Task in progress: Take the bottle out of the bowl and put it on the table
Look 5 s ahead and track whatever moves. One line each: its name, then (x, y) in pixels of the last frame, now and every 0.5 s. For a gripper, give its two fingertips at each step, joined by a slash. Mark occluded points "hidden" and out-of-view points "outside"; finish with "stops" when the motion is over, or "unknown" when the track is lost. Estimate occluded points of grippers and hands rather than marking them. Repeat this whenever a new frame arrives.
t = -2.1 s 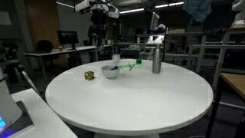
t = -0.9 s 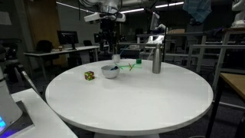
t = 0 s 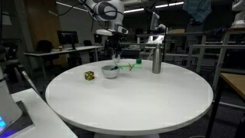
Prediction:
gripper: (116, 59)/(107, 56) (113, 61)/(106, 58) (111, 64)/(104, 61) (112, 65)/(106, 62) (116, 65)/(110, 62) (115, 64)/(110, 61) (114, 65)/(109, 63) (112, 66)/(108, 63) (111, 67)/(107, 65) (111, 68)/(106, 66) (111, 69)/(105, 66)

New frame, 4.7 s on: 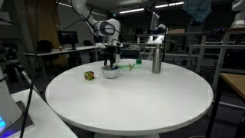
gripper: (111, 68)/(106, 66) (111, 69)/(105, 66) (111, 69)/(105, 66) (112, 69)/(106, 67) (113, 69)/(108, 67) (115, 70)/(109, 67) (115, 70)/(110, 67) (115, 71)/(109, 68) (114, 73)/(108, 70) (113, 74)/(108, 71) (112, 74)/(108, 72)

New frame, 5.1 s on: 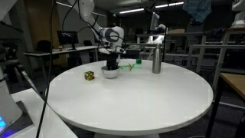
small teal bottle with dark cap: (112, 71) (111, 66) (110, 61) (110, 57) (110, 56) (109, 58) (107, 59) (105, 59) (104, 60) (102, 61) (103, 63)
gripper: (112, 74)/(108, 72) (111, 72)/(108, 71) (111, 65)/(108, 64) (112, 57)/(108, 57) (113, 56)/(110, 55) (110, 60)/(107, 58) (107, 60)/(106, 58) (102, 62)/(103, 60) (99, 62)/(101, 61) (100, 62)/(103, 61) (101, 65)/(104, 64)

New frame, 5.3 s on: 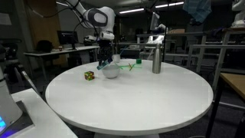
small teal bottle with dark cap: (105, 64) (105, 66) (104, 66) (104, 66) (103, 66) (103, 66) (106, 66) (111, 67) (113, 69) (115, 70) (117, 71)
gripper: (101, 67)/(105, 66) (101, 69)/(105, 68) (100, 69)/(104, 68) (100, 69)/(104, 68) (99, 68)/(103, 67) (99, 68)/(103, 68) (103, 71)/(108, 71) (107, 71)/(113, 70) (110, 71)/(116, 71) (112, 74)/(118, 73) (114, 75)/(120, 74)

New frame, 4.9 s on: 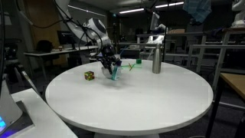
small teal bottle with dark cap: (117, 71) (119, 72) (121, 75) (124, 78) (127, 78) (129, 78) (130, 80) (131, 82) (131, 83) stops
gripper: (113, 75)/(119, 74) (116, 76)/(121, 75) (118, 79)/(123, 77) (121, 83)/(126, 82) (124, 82)/(129, 80) (126, 82)/(131, 80) (127, 84)/(132, 81) (128, 87)/(133, 84) (129, 88)/(134, 85) stops

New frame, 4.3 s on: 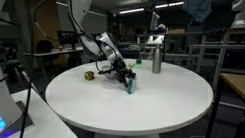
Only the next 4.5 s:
gripper: (129, 88)/(134, 85) (130, 88)/(135, 85) (130, 89)/(135, 86) (130, 89)/(135, 86) (130, 89)/(135, 86) (130, 89)/(135, 86) (130, 89)/(135, 86) (126, 89)/(135, 84) (126, 89)/(134, 84) (125, 77)/(133, 73)

